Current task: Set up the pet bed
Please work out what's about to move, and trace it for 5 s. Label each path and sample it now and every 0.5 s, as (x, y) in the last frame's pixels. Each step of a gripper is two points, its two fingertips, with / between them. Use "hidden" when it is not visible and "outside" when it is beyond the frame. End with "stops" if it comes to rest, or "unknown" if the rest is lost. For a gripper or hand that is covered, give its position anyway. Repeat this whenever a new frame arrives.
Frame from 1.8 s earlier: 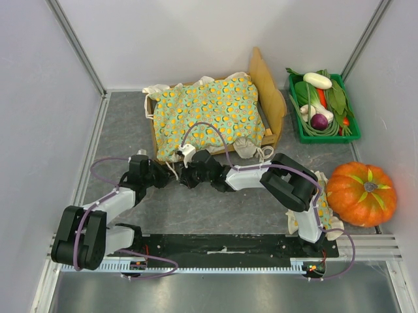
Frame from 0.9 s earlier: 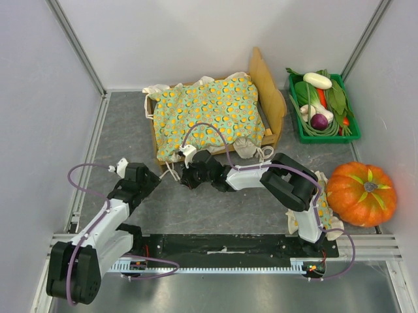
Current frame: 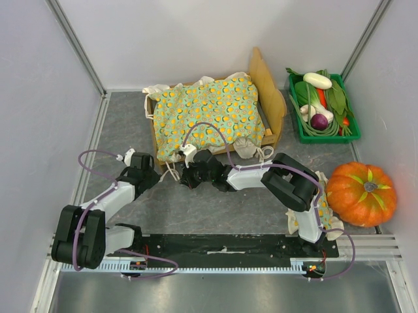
robot's left gripper: (157, 178)/(157, 178) (154, 175)/(154, 175) (121, 165)/(121, 165) (105, 169)/(105, 169) (136, 171)/(142, 161) (150, 186)/(154, 173) (155, 179)/(155, 169) (157, 182)/(158, 176) (159, 183)/(159, 173) (162, 183)/(161, 173) (159, 185)/(157, 175)
robot's right gripper: (180, 182)/(180, 182) (182, 176)/(182, 176) (196, 162)/(196, 162) (204, 158)/(204, 158) (197, 163)/(197, 163) (196, 164)/(196, 164) (194, 163)/(194, 163) stops

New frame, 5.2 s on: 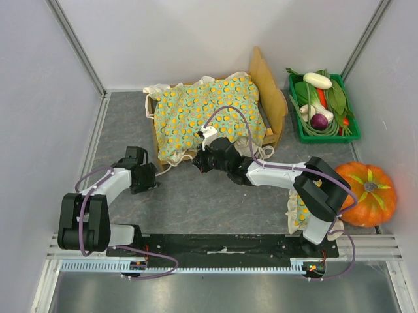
wooden pet bed frame: (218, 114) (218, 114) (218, 114) (218, 114) (218, 114) (218, 114) (218, 114) (218, 114) (218, 114) (208, 123) (200, 128)
lemon-print mattress with tie cords: (206, 118) (206, 118) (206, 118) (206, 118) (206, 118) (206, 118) (206, 118) (206, 118) (206, 118) (198, 128) (191, 134)
robot's left gripper: (159, 184)/(156, 172) (158, 180)/(157, 173) (158, 179)/(158, 178) (154, 176)/(154, 176) (132, 164)/(132, 164) (129, 168)/(129, 168) (121, 163)/(128, 146) (119, 129)/(135, 117) (171, 125)/(191, 129) (182, 134)/(202, 142) (216, 158)/(234, 173)
robot's right gripper: (192, 162)/(192, 162) (192, 162)/(192, 162) (192, 162)/(192, 162) (192, 163)/(192, 163) (196, 158)/(196, 158) (203, 155)/(203, 155) (184, 193)/(187, 190) (240, 111)/(260, 106) (272, 105)/(289, 103) (271, 124)/(272, 124) (253, 146)/(253, 146)

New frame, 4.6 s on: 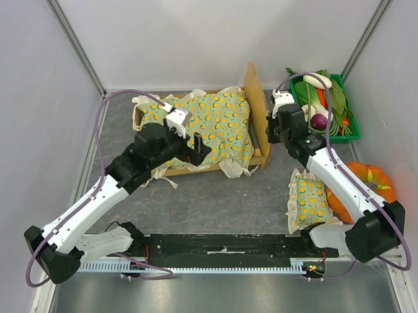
wooden pet bed frame: (203, 127) (198, 129) (193, 131) stops
lemon-print mattress with tie cords: (195, 132) (189, 135) (183, 137) (182, 137) stops
robot's left gripper: (191, 138)/(211, 148) (219, 163)/(236, 180) (211, 158)/(229, 174) (216, 158)/(230, 175) (220, 157)/(220, 157) (199, 132)/(199, 132) (200, 134)/(200, 134) stops
robot's right gripper: (266, 131)/(267, 131) (252, 146)/(253, 146) (255, 141)/(256, 140) (251, 138)/(257, 138) (250, 134)/(265, 133) (226, 155)/(235, 149) (215, 155)/(220, 152) (211, 159)/(215, 156) (210, 160)/(213, 158) (206, 162)/(207, 161) (220, 150)/(220, 150)

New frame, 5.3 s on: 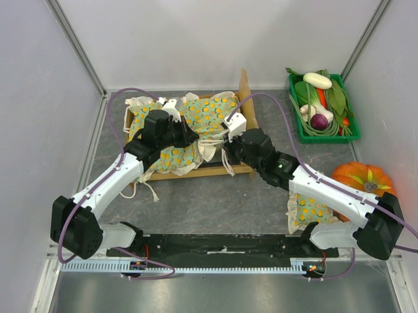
robot's left gripper: (198, 136)/(198, 136) (198, 136)/(198, 136) (198, 136)/(198, 136) (200, 136)/(200, 136) (201, 136)/(201, 136) (203, 137)/(203, 137) (209, 142)/(209, 142) (213, 144)/(213, 144) (219, 145)/(219, 145) (228, 147)/(228, 147) (214, 147)/(229, 146)
robot's right gripper: (222, 144)/(222, 144) (206, 173)/(206, 173) (222, 159)/(222, 159) (227, 135)/(227, 135) (227, 133)/(227, 133) (231, 152)/(231, 152) (229, 163)/(235, 159) (246, 137)/(264, 133) (254, 140)/(255, 140) stops

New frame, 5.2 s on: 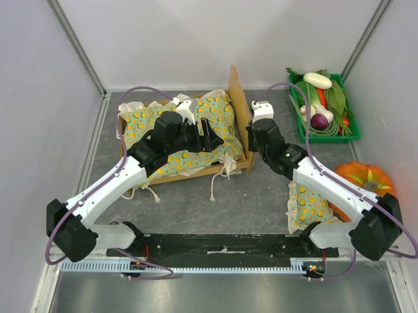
wooden pet bed frame: (187, 132) (178, 130) stops
lemon-print mattress with tie cords: (179, 139) (170, 134) stops
robot's left gripper: (207, 141)/(223, 141) (198, 167)/(212, 170) (197, 184)/(213, 188) (197, 189)/(214, 192) (197, 188)/(214, 190) (198, 188)/(214, 190) (198, 188)/(214, 190) (197, 186)/(213, 188) (195, 187)/(213, 189) (201, 185)/(219, 187) (207, 188)/(221, 188)
robot's right gripper: (249, 136)/(250, 136) (229, 135)/(241, 131) (245, 158)/(259, 150) (236, 178)/(249, 174) (237, 171)/(239, 171) (240, 188)/(241, 188) (236, 183)/(244, 179) (233, 181)/(238, 177) (235, 187)/(235, 187) (239, 204)/(239, 204) (238, 202)/(238, 202)

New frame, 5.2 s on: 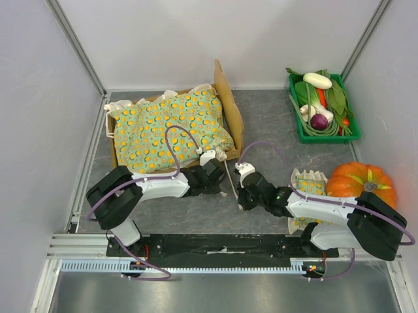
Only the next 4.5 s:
robot's left gripper: (215, 188)/(218, 188) (222, 189)/(222, 189) (225, 189)/(225, 189) (215, 196)/(228, 195) (222, 192)/(234, 188) (231, 190)/(236, 187) (234, 190)/(234, 190) (226, 194)/(226, 194) (223, 195)/(223, 195) (222, 195)/(222, 195)
robot's right gripper: (238, 201)/(238, 201) (234, 202)/(234, 202) (232, 204)/(232, 204) (234, 200)/(234, 200) (233, 196)/(233, 196) (232, 195)/(232, 195) (231, 196)/(231, 196) (233, 184)/(237, 183) (214, 177)/(220, 175) (209, 168)/(216, 166)

